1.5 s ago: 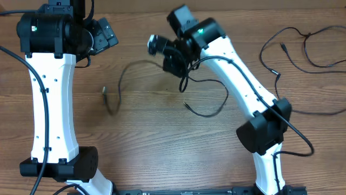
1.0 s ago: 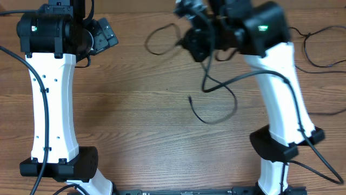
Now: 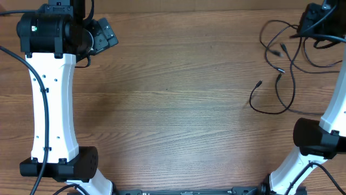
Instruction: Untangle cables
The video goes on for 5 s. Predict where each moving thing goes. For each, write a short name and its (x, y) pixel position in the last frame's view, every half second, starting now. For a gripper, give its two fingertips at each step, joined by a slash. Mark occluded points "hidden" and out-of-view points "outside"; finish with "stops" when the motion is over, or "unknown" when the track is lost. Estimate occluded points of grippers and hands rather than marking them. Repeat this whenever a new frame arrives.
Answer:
black USB cable: (279, 68) (285, 84) (291, 101) (287, 111) (276, 107) (272, 106) (268, 90) (263, 92) (253, 108) (242, 119) (242, 119)
black cable with silver plug: (309, 45) (313, 49) (317, 52) (318, 53) (312, 54) (310, 55) (306, 57) stops
robot's right gripper: (303, 29)/(303, 29) (316, 30)/(316, 30) (324, 80)/(324, 80) (304, 74)/(304, 74) (279, 74)/(279, 74) (271, 72)/(271, 72) (275, 54)/(275, 54) (269, 55)/(269, 55) (276, 70)/(276, 70) (294, 72)/(294, 72) (267, 99)/(294, 106)

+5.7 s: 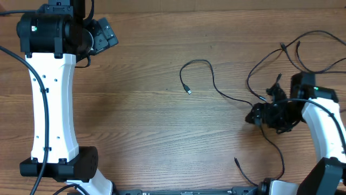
black USB cable: (242, 119) (242, 119) (241, 119) (241, 118) (261, 116) (302, 122) (310, 116) (319, 109) (324, 106) stops
black cable with silver plug: (304, 58) (304, 58) (304, 58) (304, 58) (306, 58) (317, 56) (319, 56) (321, 55) stops
robot's right gripper: (247, 121)/(266, 124) (241, 112)/(261, 111) (243, 117)/(257, 117) (252, 115)/(252, 115) (289, 116)/(289, 116) (342, 117)/(342, 117) outside outside outside (264, 57)/(291, 47) (225, 82)/(252, 75)

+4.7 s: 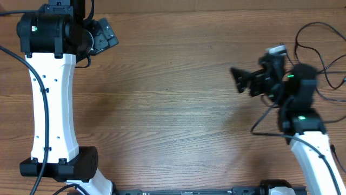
robot's left gripper: (81, 55)/(111, 39) (81, 55)/(111, 39) (81, 55)/(111, 39) (81, 55)/(111, 39) (82, 55)/(112, 39) (110, 26)/(145, 16) (103, 48)/(135, 36) (71, 78)/(97, 66) (74, 112)/(90, 100) (80, 124)/(97, 109) (75, 123)/(101, 110)
robot's right gripper: (232, 70)/(257, 61) (227, 91)/(253, 84) stops

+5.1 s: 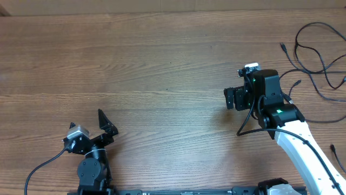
robot's left gripper: (74, 123)/(100, 110) (66, 126)/(92, 112) (70, 122)/(99, 112) (84, 115)/(114, 114) stops
robot's right gripper: (227, 93)/(253, 86) (227, 93)/(252, 86) (227, 93)/(252, 86) (227, 93)/(253, 86) (227, 93)/(253, 86) (227, 93)/(253, 86) (234, 90)/(261, 85) (243, 82)/(275, 77) (240, 100)/(270, 95) (239, 113)/(267, 108) (252, 109)/(282, 108)

